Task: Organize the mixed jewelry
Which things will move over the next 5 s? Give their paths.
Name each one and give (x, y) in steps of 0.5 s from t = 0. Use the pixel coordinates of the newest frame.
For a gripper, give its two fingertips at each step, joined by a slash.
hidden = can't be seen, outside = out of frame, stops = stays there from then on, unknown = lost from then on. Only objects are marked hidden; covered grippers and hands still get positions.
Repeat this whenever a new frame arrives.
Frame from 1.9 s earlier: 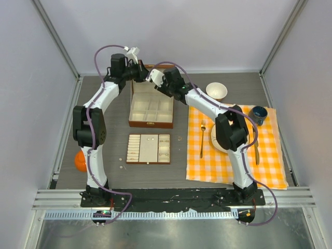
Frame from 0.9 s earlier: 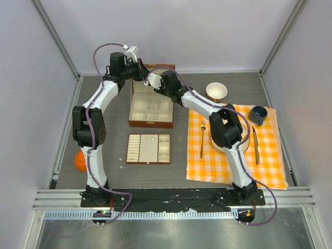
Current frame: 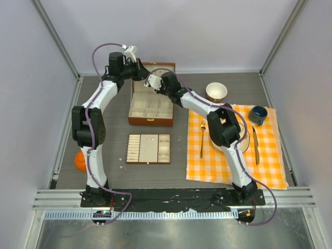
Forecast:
robot's left gripper: (152, 74)/(152, 74) (152, 74)/(153, 74) (152, 75)/(153, 75) (152, 75)/(153, 75) (152, 76)/(152, 76) (150, 77)/(151, 77) (150, 77)/(150, 77) (150, 77)/(150, 77) (152, 75)/(152, 75) (155, 81)/(155, 81) (157, 82)/(157, 82)
robot's right gripper: (167, 89)/(169, 85) (167, 91)/(167, 91) (166, 94)/(166, 93) (165, 90)/(166, 86) (164, 88)/(166, 83) (164, 89)/(166, 84) (164, 87)/(165, 85) (165, 87)/(165, 87) stops

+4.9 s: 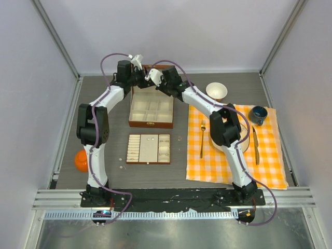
robot's left gripper: (157, 82)/(157, 82) (158, 82)/(158, 82) (160, 80)/(160, 80) (161, 83)/(161, 83) (159, 86)/(159, 86) (157, 87)/(160, 86) (156, 88)/(160, 87) (154, 85)/(159, 84) (154, 84)/(159, 83) (155, 83)/(160, 82) (159, 86)/(164, 85)
robot's right gripper: (165, 89)/(165, 89) (163, 91)/(163, 91) (163, 91)/(163, 91) (163, 91)/(163, 91) (162, 91)/(162, 91) (162, 92)/(162, 92) (158, 95)/(158, 95) (160, 95)/(160, 95) (162, 93)/(162, 93) (165, 94)/(165, 94) (168, 94)/(168, 94)

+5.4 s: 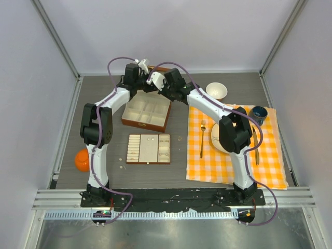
robot's left gripper: (160, 88)/(164, 86) (159, 87)/(164, 86) (158, 89)/(163, 89) (144, 82)/(149, 81) (129, 89)/(135, 89) (121, 94)/(128, 94) (121, 94)/(127, 95) (121, 96)/(128, 96) (122, 95)/(129, 96) (123, 95)/(129, 96) (125, 93)/(132, 94)
robot's right gripper: (168, 94)/(168, 94) (169, 96)/(169, 96) (170, 96)/(170, 96) (171, 95)/(172, 93) (169, 93)/(172, 89) (171, 99)/(176, 94) (175, 96)/(180, 91) (176, 88)/(181, 83) (169, 96)/(173, 90) (160, 86)/(163, 80) (161, 91)/(163, 85)

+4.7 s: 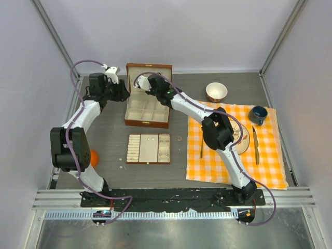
robot's left gripper: (123, 93)/(130, 94) (128, 100)/(134, 101) (133, 111)/(139, 112) (133, 113)/(139, 115) (134, 114)/(139, 116) (135, 115)/(141, 117) (135, 115)/(140, 117) (137, 115)/(142, 116) (139, 116)/(141, 116) stops
robot's right gripper: (161, 89)/(164, 83) (161, 88)/(163, 83) (161, 91)/(163, 85) (163, 88)/(164, 85) (163, 87)/(163, 87) (162, 88)/(162, 88) stops

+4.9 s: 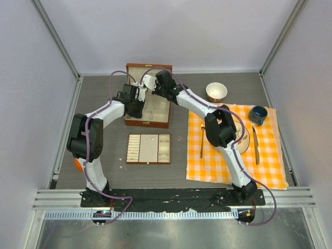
robot's left gripper: (142, 116)/(142, 116) (142, 116)/(142, 116) (142, 116)/(142, 116) (142, 116)/(142, 116) (142, 116)/(142, 116) (142, 116)/(142, 116) (141, 116)/(141, 116) (142, 116)/(142, 116) (141, 106)/(141, 106) (142, 104)/(142, 104) (143, 110)/(143, 110)
robot's right gripper: (162, 90)/(162, 90) (162, 91)/(162, 91) (162, 91)/(162, 91) (162, 91)/(162, 91) (162, 92)/(162, 92) (161, 92)/(161, 92) (148, 110)/(148, 110) (151, 108)/(151, 108) (166, 86)/(166, 86) (173, 95)/(173, 95) (168, 97)/(168, 97)

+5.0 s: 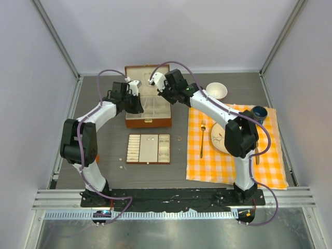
robot's left gripper: (143, 111)/(143, 111) (144, 113)/(144, 113) (142, 109)/(146, 110) (143, 105)/(148, 106) (143, 103)/(149, 105) (138, 96)/(145, 98) (128, 96)/(135, 97) (130, 98)/(137, 99) (134, 97)/(140, 102) (141, 95)/(146, 101) (143, 91)/(147, 97)
robot's right gripper: (167, 97)/(167, 97) (163, 103)/(163, 103) (164, 107)/(164, 107) (166, 102)/(166, 102) (167, 92)/(167, 92) (164, 92)/(166, 90) (158, 94)/(159, 92) (160, 90)/(161, 88) (161, 93)/(163, 90) (168, 91)/(170, 89) (169, 91)/(171, 90)

